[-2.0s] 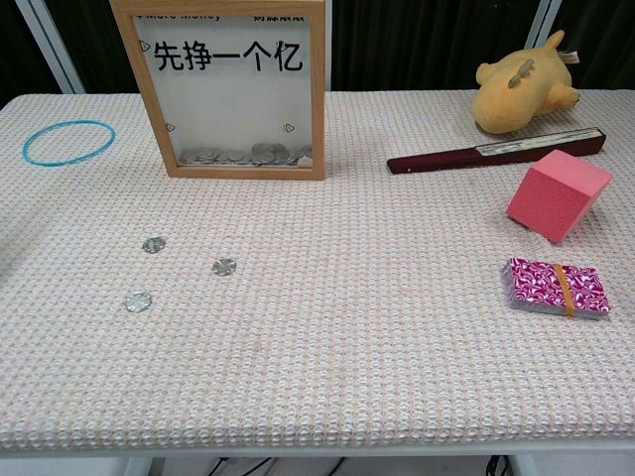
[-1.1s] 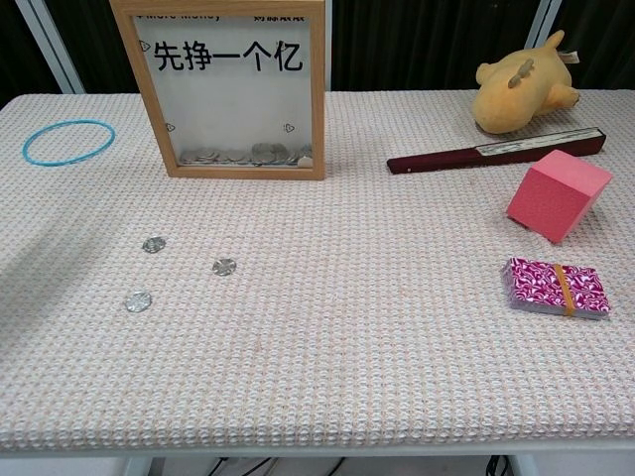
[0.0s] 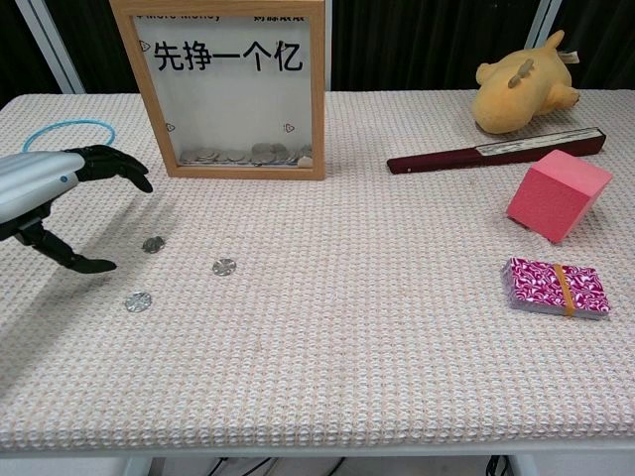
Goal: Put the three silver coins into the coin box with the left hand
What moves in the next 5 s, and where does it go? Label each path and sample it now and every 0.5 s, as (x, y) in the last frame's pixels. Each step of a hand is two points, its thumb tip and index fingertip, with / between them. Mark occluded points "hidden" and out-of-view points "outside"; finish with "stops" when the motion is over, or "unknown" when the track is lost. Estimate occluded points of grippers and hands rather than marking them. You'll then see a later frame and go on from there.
silver coin: (154, 245) (154, 245) (154, 245) (154, 245) (153, 245) (153, 242) (151, 243) (142, 236) (135, 230) (124, 190) (101, 100)
five-fingered robot hand: (115, 266)/(150, 190) (126, 276)/(150, 224) (137, 269)/(155, 232) (146, 265)/(160, 237) (151, 262)/(164, 240) (153, 256)/(165, 241) (154, 251)/(163, 242) (148, 241)/(151, 235) (143, 233)/(142, 229) (130, 193)/(129, 188) (106, 103)/(104, 95)

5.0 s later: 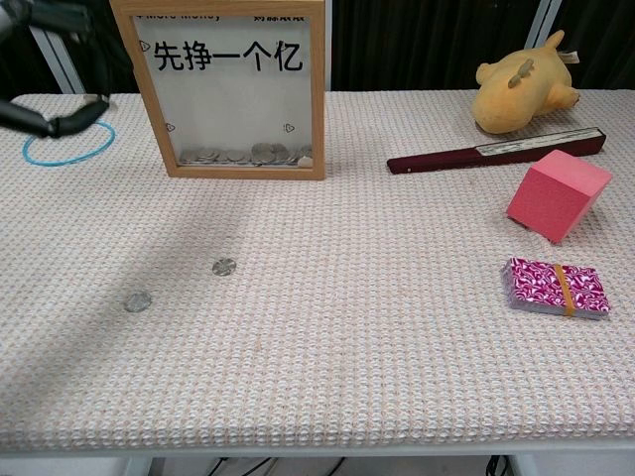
silver coin: (101, 100) hidden hidden hidden hidden (236, 66) (266, 119) (286, 154) stops
five-fingered robot hand: (106, 103)/(104, 95) outside outside outside outside outside outside outside (112, 302)/(183, 191) (171, 311)/(224, 219) (185, 289)/(223, 232)

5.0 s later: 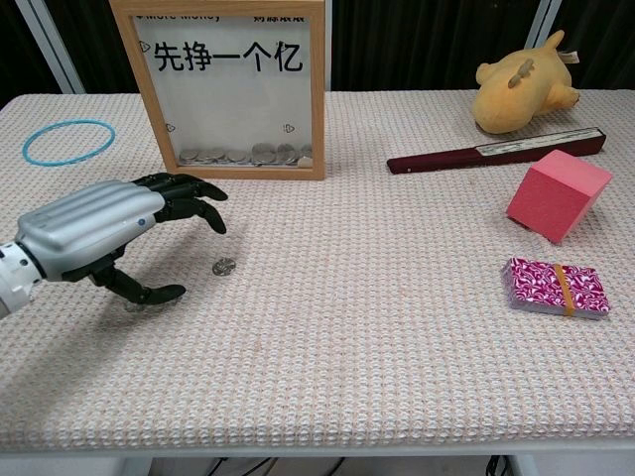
silver coin: (224, 267) (224, 267) (224, 267) (224, 267) (227, 264) (223, 265) (219, 265) (216, 262) (197, 205) (157, 70) hidden
five-fingered robot hand: (185, 289)/(223, 232) (199, 288)/(231, 245) (203, 287)/(226, 256) (209, 282)/(232, 265) (217, 276)/(236, 266) (222, 271)/(232, 265) (223, 270)/(229, 257) (221, 266)/(220, 255) (204, 208)/(196, 201) (162, 75)/(152, 65) outside

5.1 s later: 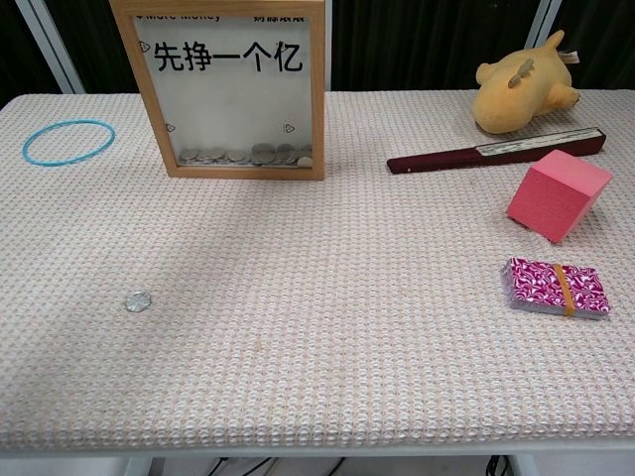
silver coin: hidden hidden hidden hidden hidden (236, 143) (240, 151) (243, 157) stops
five-fingered robot hand: outside outside outside outside outside outside outside outside (2, 297)/(52, 201) (32, 322)/(78, 233) (74, 342)/(113, 264)

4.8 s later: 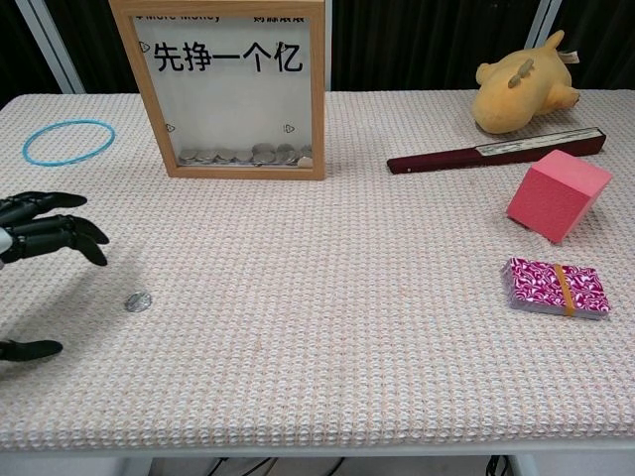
five-fingered robot hand: (62, 346)/(105, 264) (92, 336)/(126, 265) (107, 325)/(128, 282) (122, 321)/(143, 295) (122, 318)/(144, 296) (123, 314)/(145, 298) (127, 310)/(144, 303) (134, 309)/(144, 304) (138, 312)/(154, 288) (139, 312)/(145, 293) (139, 306)/(138, 299)

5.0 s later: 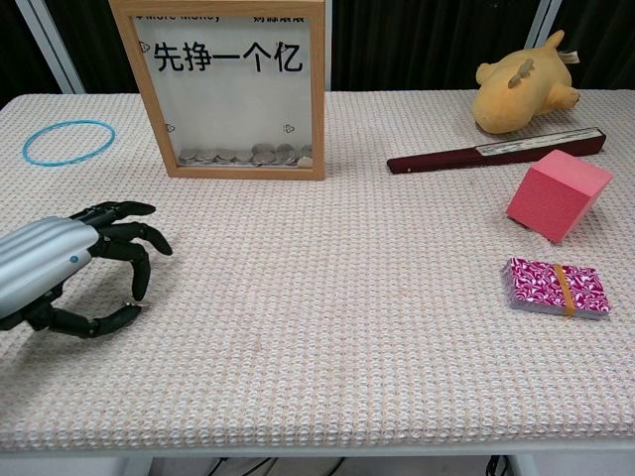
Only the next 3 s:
silver coin: (137, 303) (136, 297) (101, 167) hidden hidden hidden hidden
five-fingered robot hand: (139, 306)/(138, 299) (139, 299)/(138, 295) (106, 171)/(103, 164) outside outside outside outside

